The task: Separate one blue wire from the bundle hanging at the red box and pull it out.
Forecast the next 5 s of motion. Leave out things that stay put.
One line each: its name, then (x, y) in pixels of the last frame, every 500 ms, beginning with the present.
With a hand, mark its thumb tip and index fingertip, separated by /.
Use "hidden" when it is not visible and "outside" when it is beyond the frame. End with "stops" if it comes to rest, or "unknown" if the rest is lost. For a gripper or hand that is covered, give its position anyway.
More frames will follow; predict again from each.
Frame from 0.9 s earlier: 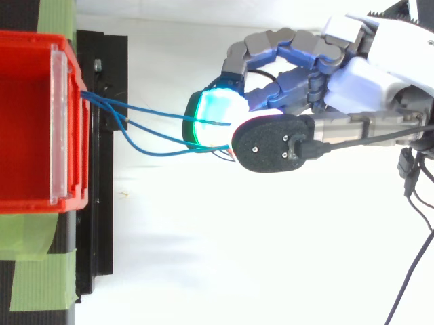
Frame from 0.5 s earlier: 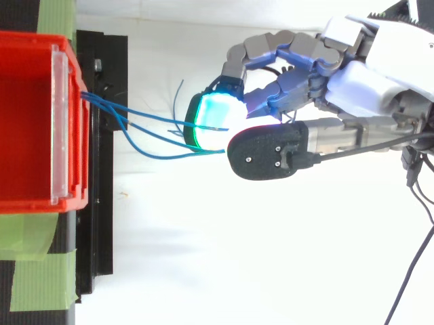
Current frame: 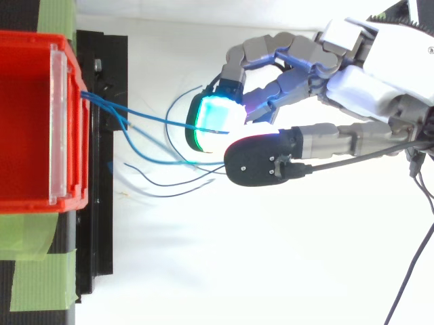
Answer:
blue wire: (170, 123) (170, 129) (168, 131) (169, 132) (173, 135) (184, 141) (195, 148) (208, 166) (221, 186) (225, 189) (225, 185)
blue wire with tape mark: (156, 145) (138, 152) stops
blue wire: (153, 162) (130, 170) stops
robot hand with glowing fingertips: (230, 156)/(213, 144) (227, 162)/(216, 144) (227, 163)/(217, 145) (227, 165)/(217, 146) (235, 176)/(226, 157) (258, 204)/(249, 186) (280, 231)/(272, 216) (304, 241)/(295, 226) (329, 246)/(318, 232) (332, 264)/(317, 251) (330, 281)/(311, 270)

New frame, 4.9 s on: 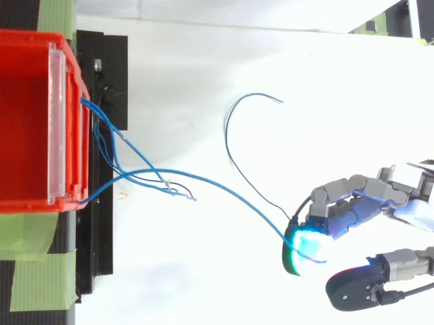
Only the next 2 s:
blue wire: (226, 188) (224, 173) stops

